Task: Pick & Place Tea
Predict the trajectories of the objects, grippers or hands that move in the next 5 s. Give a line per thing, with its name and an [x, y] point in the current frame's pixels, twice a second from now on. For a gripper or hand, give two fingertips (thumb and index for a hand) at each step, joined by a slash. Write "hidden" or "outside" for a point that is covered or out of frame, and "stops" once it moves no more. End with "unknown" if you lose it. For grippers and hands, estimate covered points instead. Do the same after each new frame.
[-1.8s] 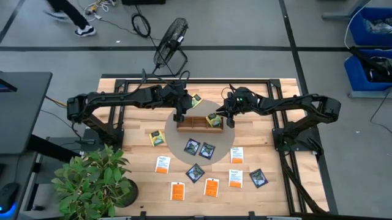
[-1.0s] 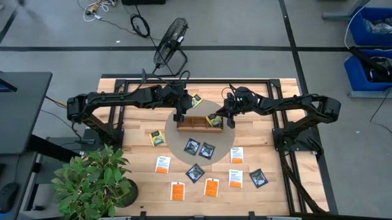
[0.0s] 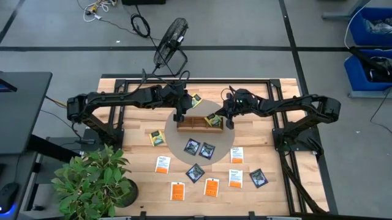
robot's left gripper: [193, 98]/[192, 106] [193, 98]/[192, 106] [194, 97]/[193, 106] [194, 97]/[193, 105] [194, 97]/[193, 106] [194, 97]/[193, 106] [194, 97]/[193, 106] [194, 97]/[193, 106] [193, 97]/[193, 106] [194, 94]/[192, 103] [196, 82]/[196, 90]
robot's right gripper: [215, 114]/[215, 114] [217, 110]/[217, 110] [223, 110]/[223, 110] [220, 111]/[220, 111] [219, 113]/[219, 113] [219, 114]/[219, 114] [219, 114]/[219, 114] [218, 116]/[219, 114] [219, 113]/[220, 109] [220, 114]/[221, 110] [219, 118]/[220, 114]

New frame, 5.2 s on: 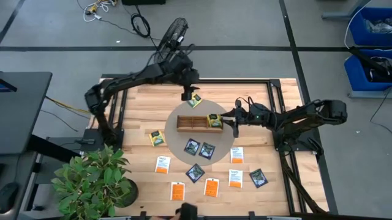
operator's hand: [185, 219]/[179, 213] [186, 209]/[181, 200] [187, 209]/[181, 200] [188, 208]/[181, 200] [188, 208]/[180, 199] [184, 206]/[180, 200] [183, 207]/[180, 202] [183, 206]/[179, 201] [186, 207]/[179, 200] [186, 212]/[174, 205] [187, 214]/[176, 206]
robot's left gripper: [199, 80]/[199, 87] [196, 89]/[195, 95] [198, 87]/[197, 92] [196, 93]/[195, 99] [196, 95]/[195, 100] [191, 99]/[191, 103] [190, 103]/[190, 104] [189, 102]/[189, 102] [194, 94]/[194, 95] [188, 94]/[189, 101] [188, 85]/[189, 90]
robot's right gripper: [219, 121]/[220, 116] [220, 128]/[220, 123] stops

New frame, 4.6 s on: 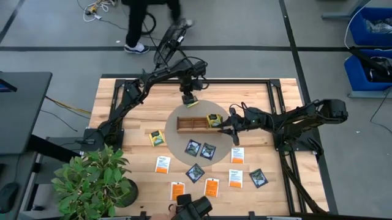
operator's hand: [186, 213]/[173, 206] [188, 214]/[176, 207] [190, 215]/[179, 207] [191, 215]/[181, 208] [190, 214]/[179, 208] [189, 214]/[178, 209] [189, 215]/[179, 211] [186, 214]/[175, 208] [184, 210]/[173, 204] [185, 212]/[175, 204] [185, 219]/[173, 215]
robot's left gripper: [186, 95]/[187, 101] [190, 81]/[193, 86] [200, 81]/[204, 86] [192, 84]/[197, 89] [193, 86]/[200, 93] [193, 86]/[202, 91] [193, 96]/[202, 100] [189, 97]/[197, 102] [188, 96]/[196, 101] [179, 99]/[184, 106] [178, 96]/[181, 102]
robot's right gripper: [217, 131]/[217, 127] [217, 129]/[217, 125] [218, 133]/[217, 128] [218, 142]/[218, 138] [211, 138]/[211, 134] [212, 141]/[213, 136] stops

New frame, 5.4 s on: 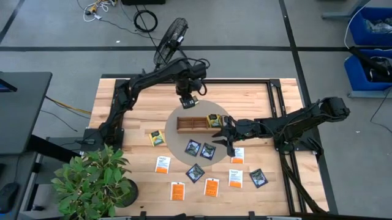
robot's left gripper: [184, 98]/[186, 102] [186, 97]/[187, 100] [160, 116]/[161, 118] [158, 120]/[159, 122] [159, 129]/[159, 132] [153, 131]/[155, 136] [153, 130]/[155, 139] [154, 131]/[156, 140] [154, 133]/[155, 137] [156, 132]/[156, 132] [160, 119]/[160, 119]
robot's right gripper: [212, 142]/[212, 137] [212, 144]/[212, 139] [212, 143]/[211, 138] [212, 143]/[211, 138] [211, 143]/[211, 138] [211, 141]/[211, 136] [211, 141]/[211, 136] [211, 141]/[211, 136] [211, 141]/[211, 136] [210, 138]/[210, 133] [208, 130]/[209, 125]

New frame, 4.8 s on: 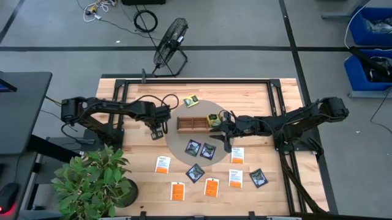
yellow tea packet: hidden hidden hidden hidden [181, 113] [182, 113] [183, 113] [188, 113] [197, 114] [207, 117] [213, 119]
robot's left gripper: [158, 125]/[158, 125] [166, 111]/[166, 111] [176, 108]/[176, 108] [178, 108]/[178, 108] [178, 109]/[178, 109] [179, 108]/[179, 109] [179, 108]/[179, 110] [174, 102]/[177, 112] [168, 101]/[173, 112] stops
robot's right gripper: [210, 136]/[210, 131] [206, 120]/[207, 115] [196, 113]/[198, 107] [184, 108]/[185, 101] [180, 110]/[181, 104] [181, 109]/[181, 107] [181, 107]/[181, 107] [183, 108]/[183, 108] [198, 109]/[198, 109] [214, 114]/[214, 114] [216, 115]/[216, 115]

